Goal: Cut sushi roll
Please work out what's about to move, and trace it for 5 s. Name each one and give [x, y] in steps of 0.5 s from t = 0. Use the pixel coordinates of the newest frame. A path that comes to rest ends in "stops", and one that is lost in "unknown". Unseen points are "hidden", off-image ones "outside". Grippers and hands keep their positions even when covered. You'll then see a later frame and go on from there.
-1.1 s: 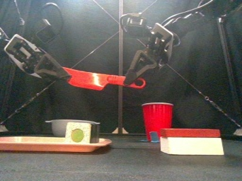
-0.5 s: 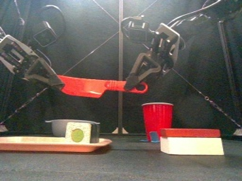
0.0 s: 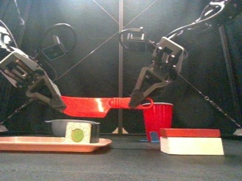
red plastic knife: [103, 106] [105, 112] [105, 113] [105, 113] [105, 113] [104, 114] [105, 114] [104, 114] [102, 113] [103, 120] [103, 130]
robot's left gripper: [47, 99] [50, 110] [50, 110] [50, 105] [50, 108] [50, 111] [50, 116] [51, 113] [51, 108] [50, 113] [48, 124]
robot's right gripper: [140, 92] [145, 99] [144, 103] [143, 102] [143, 101] [143, 103] [142, 103] [138, 100] [137, 99] [139, 106] [140, 120]

